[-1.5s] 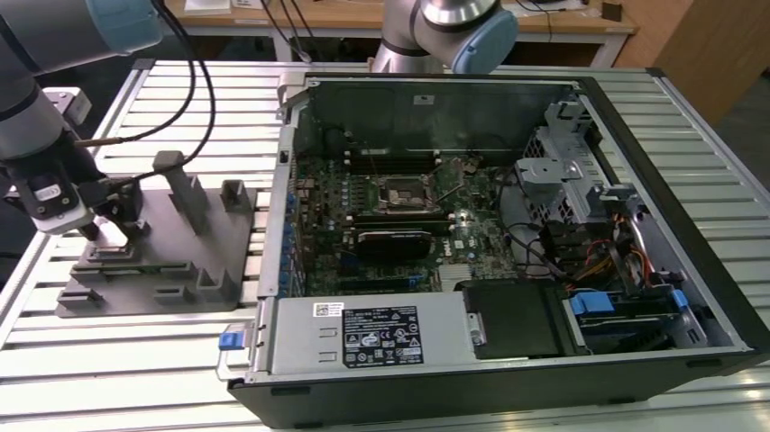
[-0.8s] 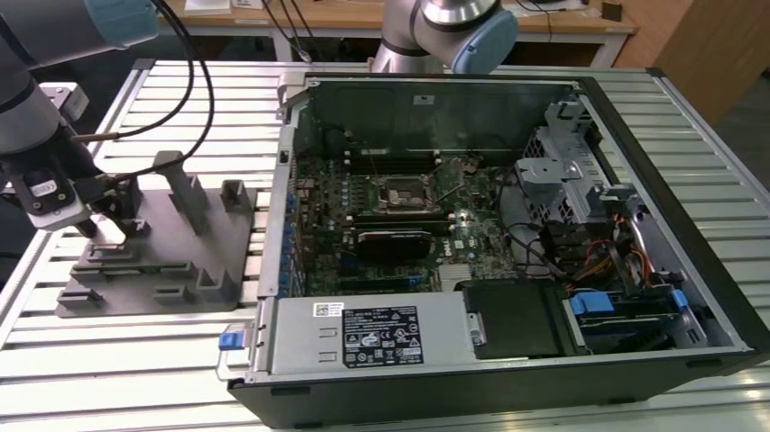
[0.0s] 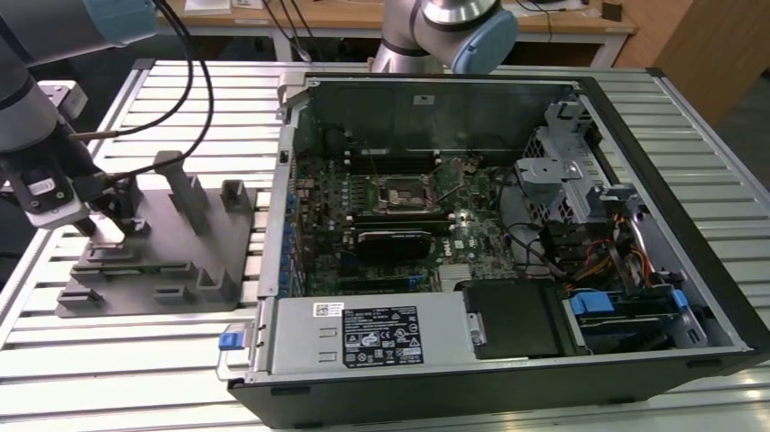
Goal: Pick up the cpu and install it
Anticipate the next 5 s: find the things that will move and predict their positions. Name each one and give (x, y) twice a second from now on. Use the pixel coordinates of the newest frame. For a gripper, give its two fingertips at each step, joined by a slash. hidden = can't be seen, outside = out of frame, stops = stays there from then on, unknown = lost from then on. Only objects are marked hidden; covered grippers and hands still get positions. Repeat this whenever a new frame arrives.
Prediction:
silver square CPU: (106, 232) (103, 228) (100, 225) (95, 219) (89, 212) (82, 204) (74, 194) (66, 183) (57, 173) (48, 162) (40, 151)
gripper: (134, 237)/(101, 238) (132, 234)/(99, 236) (128, 230)/(94, 231) (124, 225)/(90, 226) (118, 217)/(83, 218) (113, 209)/(76, 210) (107, 200)/(69, 202) (99, 190)/(61, 191) (92, 179)/(52, 180) (85, 169)/(44, 170) (78, 158)/(36, 159)

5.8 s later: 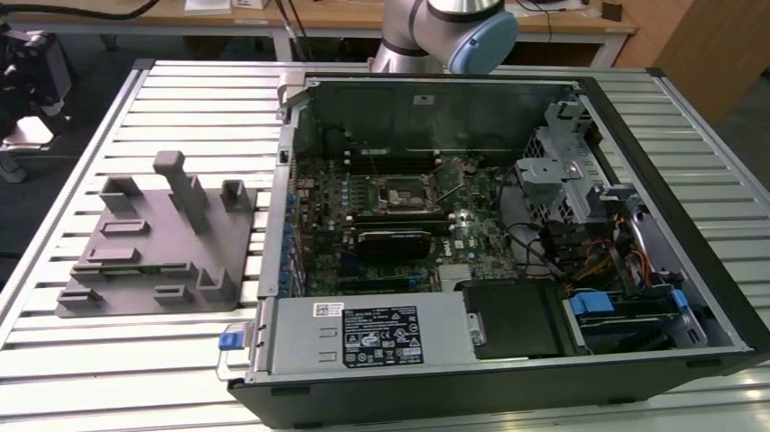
silver square CPU: (26, 133) (21, 124) (21, 122) (34, 121) (51, 121) (73, 121) (95, 121) (116, 120) (134, 120) (152, 120) (169, 120)
gripper: (68, 142)/(24, 143) (61, 132)/(16, 133) (61, 131)/(16, 132) (72, 131)/(28, 132) (94, 131)/(50, 132) (115, 131)/(71, 131) (134, 131)/(90, 131) (152, 130)/(108, 131) (169, 130)/(126, 131) (185, 130)/(142, 131) (200, 130)/(158, 130)

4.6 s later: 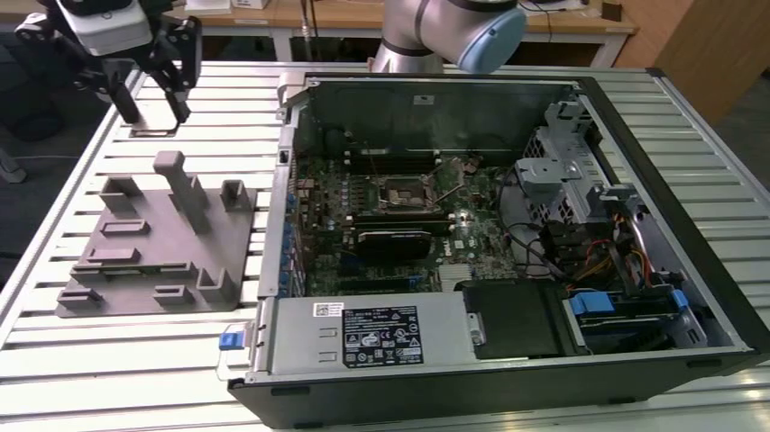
silver square CPU: (156, 120) (172, 120) (189, 120) (208, 120) (227, 120) (245, 119) (261, 119) (274, 119) (287, 119) (302, 118) (320, 117)
gripper: (188, 130)/(145, 131) (204, 130)/(161, 130) (221, 130)/(178, 130) (238, 129)/(197, 130) (257, 129)/(216, 130) (275, 129)/(234, 130) (291, 129)/(250, 129) (307, 129)/(266, 129) (316, 129)/(275, 129) (326, 128)/(286, 129) (343, 125)/(304, 126)

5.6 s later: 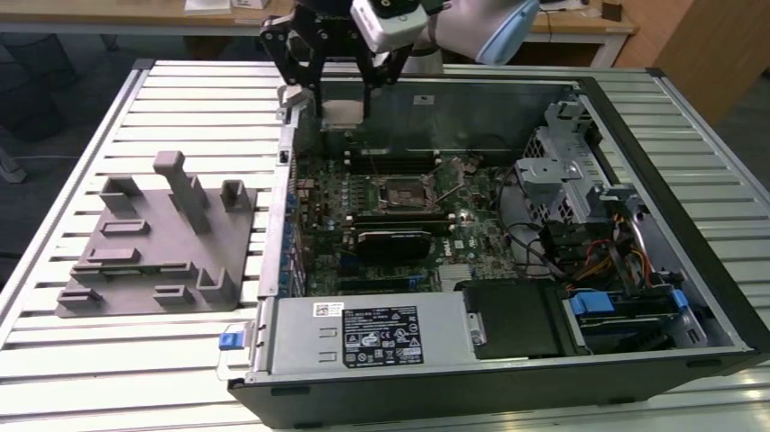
silver square CPU: (342, 115) (366, 116) (380, 117) (389, 117) stops
gripper: (366, 124)/(327, 124) (386, 124)/(347, 125) (405, 125)/(367, 126) (409, 125)/(372, 126) (410, 127)/(372, 127) (410, 128)/(372, 126) (410, 130)/(373, 126) stops

